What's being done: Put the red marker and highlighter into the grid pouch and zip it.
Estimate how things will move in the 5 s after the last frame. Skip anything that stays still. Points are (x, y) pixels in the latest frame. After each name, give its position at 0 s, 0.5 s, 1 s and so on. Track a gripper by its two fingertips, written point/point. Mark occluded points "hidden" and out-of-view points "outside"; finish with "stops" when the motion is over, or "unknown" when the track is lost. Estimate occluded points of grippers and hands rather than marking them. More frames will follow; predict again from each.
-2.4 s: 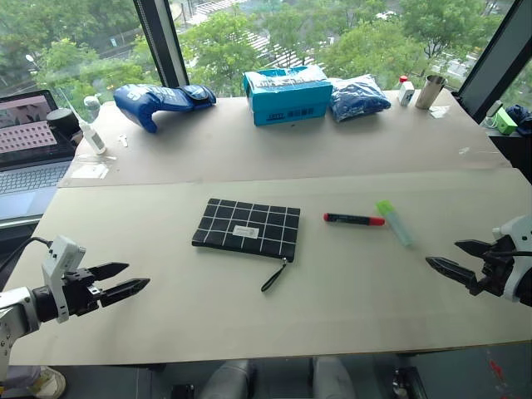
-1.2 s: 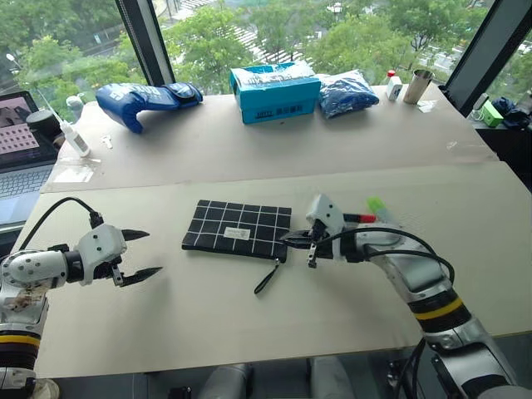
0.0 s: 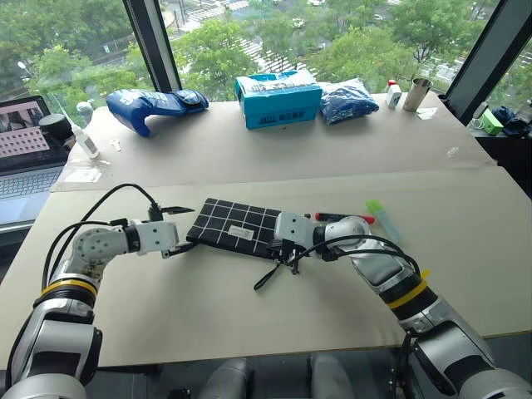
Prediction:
black grid pouch: (239, 229) (241, 226) (242, 222) (241, 211) (240, 200) (239, 191) (239, 192) (239, 192) (237, 188) (235, 180) (233, 173)
red and black marker: (345, 219) (341, 217) (336, 216) hidden hidden hidden hidden (335, 214) (333, 214) (331, 213) (328, 213)
green highlighter: (385, 221) (381, 219) (376, 217) (375, 216) (374, 216) (374, 215) (374, 215) (374, 215) (373, 215) (370, 214) (367, 214)
left gripper: (195, 210)/(199, 243) (198, 224)/(199, 242) (198, 235)/(198, 241) (200, 231)/(200, 235) (202, 223)/(203, 227) (205, 216)/(206, 220) (205, 215)/(206, 219) (205, 214)/(206, 218) (206, 214)/(207, 218) stops
right gripper: (269, 243)/(268, 247) (286, 213)/(279, 223) (308, 175)/(292, 193) (322, 176)/(300, 195) (305, 186)/(283, 201) (288, 193)/(269, 205) (273, 199)/(261, 208) (258, 206)/(254, 210) (244, 209)/(242, 212) (228, 212)/(226, 215) (213, 215)/(210, 219)

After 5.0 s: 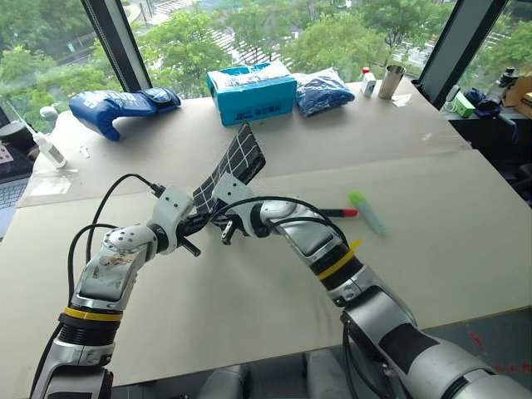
black grid pouch: (233, 173) (238, 178) (242, 185) (244, 186) (244, 195) (243, 211) (245, 209) (243, 213) (245, 212) stops
green highlighter: (367, 214) (367, 214) (367, 214) (369, 214) (372, 214) (375, 215) (376, 210) (375, 185) (316, 220) (299, 228) (303, 222)
left gripper: (209, 214)/(210, 219) (210, 214)/(211, 218) (210, 214)/(211, 218) (211, 213)/(212, 218) (205, 220)/(206, 224) (205, 239)/(207, 243) (209, 237)/(210, 241) (209, 244)/(210, 247) (213, 244)/(214, 248) (216, 243)/(217, 247) (217, 243)/(218, 247)
right gripper: (213, 215)/(210, 219) (217, 211)/(215, 214) (225, 206)/(223, 209) (234, 201)/(225, 213) (342, 176)/(326, 189) (390, 205)/(371, 217) (389, 207)/(372, 218) (387, 189)/(372, 196) (327, 217)/(320, 233) (309, 222)/(304, 239) (314, 217)/(308, 233)

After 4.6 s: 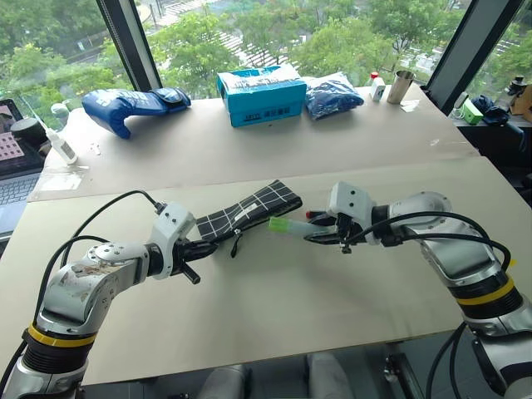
black grid pouch: (249, 211) (248, 211) (244, 213) (242, 214) (241, 215) (240, 216) (239, 212) (230, 202) (239, 203) (256, 189) (257, 197)
green highlighter: (298, 228) (301, 222) (293, 221) (293, 220) hidden hidden hidden hidden (249, 210) (262, 186) (263, 195)
left gripper: (217, 243)/(218, 247) (217, 244)/(218, 248) (216, 251)/(217, 254) (214, 252)/(215, 256) (214, 254)/(215, 257) (214, 255)/(215, 259) (216, 254)/(216, 258) (218, 253)/(219, 257) (223, 247)/(224, 252) (226, 226)/(227, 231) (222, 233)/(223, 237)
right gripper: (308, 221)/(303, 238) (312, 217)/(306, 232) (303, 215)/(298, 231) (300, 213)/(295, 228) (281, 212)/(277, 227) (262, 211)/(260, 226) (249, 219)/(248, 233) (250, 202)/(248, 219) (267, 193)/(260, 220) (329, 179)/(314, 216) (339, 201)/(327, 227)

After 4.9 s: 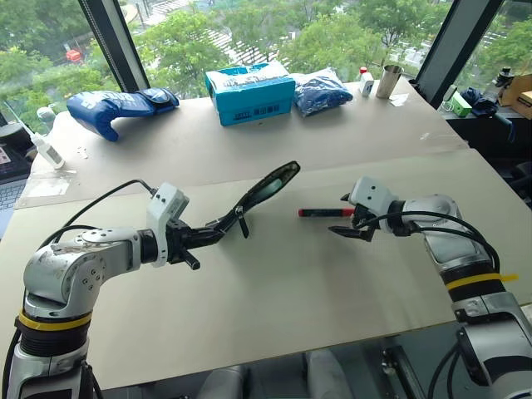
black grid pouch: (257, 195) (257, 206) (256, 210) (259, 213) (263, 214) (257, 214) (251, 213) (247, 211) (252, 209) (258, 207) (260, 207)
red and black marker: (327, 213) (327, 214) (332, 201) (328, 202) (309, 219) (294, 214) (280, 209) (268, 203) (269, 203) (270, 203) (274, 204)
green highlighter: (262, 193) (266, 204) (267, 209) (269, 212) hidden hidden hidden hidden hidden hidden hidden
left gripper: (223, 231)/(224, 235) (221, 239)/(222, 243) (222, 242)/(223, 246) (226, 245)/(227, 249) (231, 248)/(232, 252) (231, 249)/(232, 254) (232, 251)/(233, 255) (233, 253)/(234, 257) (234, 248)/(235, 252) (235, 242)/(235, 247) (235, 241)/(236, 245)
right gripper: (340, 199)/(327, 228) (335, 209)/(325, 226) (345, 200)/(338, 212) (342, 200)/(338, 211) (320, 213)/(318, 224) (301, 208)/(298, 220) (281, 203)/(278, 216) (269, 196)/(266, 214) (263, 206)/(256, 223) (256, 215)/(247, 233) (256, 225)/(248, 236)

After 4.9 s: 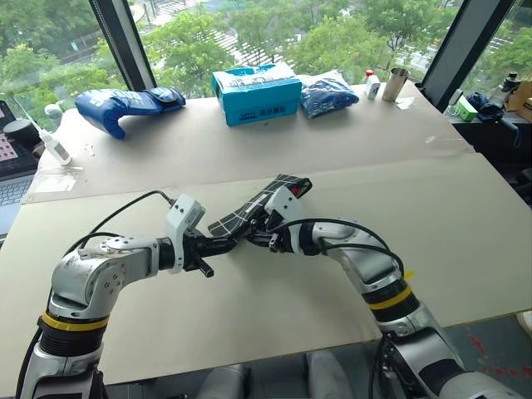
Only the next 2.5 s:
black grid pouch: (260, 207) (261, 208) (269, 211) (263, 214) (279, 232) (285, 239)
left gripper: (235, 240)/(236, 244) (235, 242)/(236, 246) (244, 241)/(245, 245) (229, 243)/(230, 247) (237, 242)/(239, 253) (241, 244)/(245, 267)
right gripper: (254, 224)/(245, 237) (261, 230)/(258, 234) (330, 196)/(327, 199) (379, 205)/(365, 221) (396, 213)/(380, 230) (399, 215)/(383, 234)

